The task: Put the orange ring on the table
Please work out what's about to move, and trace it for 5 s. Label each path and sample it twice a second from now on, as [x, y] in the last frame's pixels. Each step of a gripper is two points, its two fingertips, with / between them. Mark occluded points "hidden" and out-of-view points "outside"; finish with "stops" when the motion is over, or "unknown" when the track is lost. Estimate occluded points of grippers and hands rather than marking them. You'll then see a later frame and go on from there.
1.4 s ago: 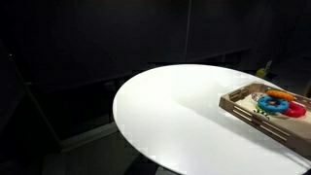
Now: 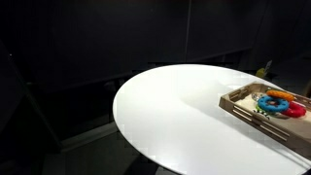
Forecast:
orange ring: [280, 96] [280, 96] [280, 96] [280, 96] [280, 96] [280, 96] [280, 96] [280, 96] [279, 95] [268, 93] [258, 91]
blue ring: [273, 104] [273, 104] [273, 104] [273, 104] [273, 104] [273, 104] [273, 104] [273, 104] [272, 104] [270, 105] [267, 106]
black robot gripper: outside outside [301, 69]/[309, 69] [289, 71]/[308, 72] [279, 81]/[301, 80] [277, 90]/[295, 87] [277, 96]/[293, 92] [276, 96]/[291, 93] [270, 97]/[281, 94] [262, 94]/[271, 91] [254, 91]/[260, 88]

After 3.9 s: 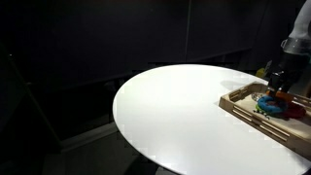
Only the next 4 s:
orange ring: [280, 96] [270, 94] [259, 92] [249, 90] [237, 92] [232, 111] [231, 120] stops
blue ring: [273, 104] [270, 105] [267, 106] stops
black robot gripper: [271, 97]/[283, 94] [263, 94]/[272, 92] [255, 92]/[261, 89] [246, 90]/[250, 87] [234, 91]/[238, 89] [228, 98]/[234, 93] [233, 97]/[242, 91] [245, 88]/[254, 84] [256, 78]/[264, 76]

